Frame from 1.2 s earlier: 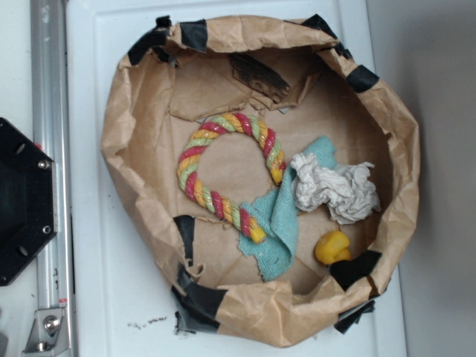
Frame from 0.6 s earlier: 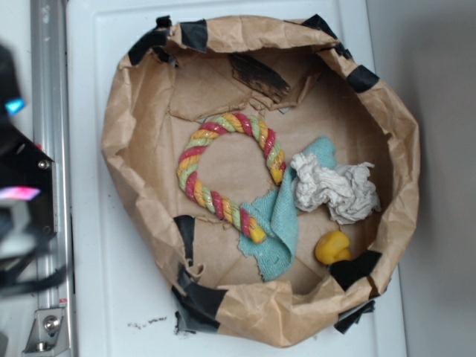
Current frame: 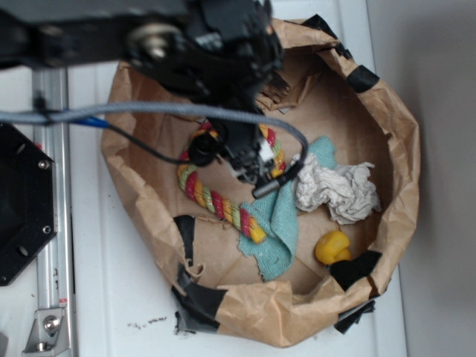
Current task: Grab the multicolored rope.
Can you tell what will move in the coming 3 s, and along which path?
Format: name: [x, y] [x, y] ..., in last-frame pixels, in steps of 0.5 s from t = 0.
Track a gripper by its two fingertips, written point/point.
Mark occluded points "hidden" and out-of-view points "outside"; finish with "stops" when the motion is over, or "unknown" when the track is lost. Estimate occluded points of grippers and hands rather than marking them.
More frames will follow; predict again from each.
teal cloth: [281, 216] [281, 216] [281, 216] [281, 217] [283, 210] [260, 191] [237, 171]
crumpled white paper: [335, 189] [335, 189] [335, 189] [334, 190] [333, 193] [327, 190] [320, 187]
black robot gripper: [257, 173]/[242, 68] [248, 241]/[254, 129] [226, 243]/[266, 143] [232, 256]/[269, 170] [251, 242]/[260, 216] [223, 212]/[232, 182] [195, 182]/[205, 149]

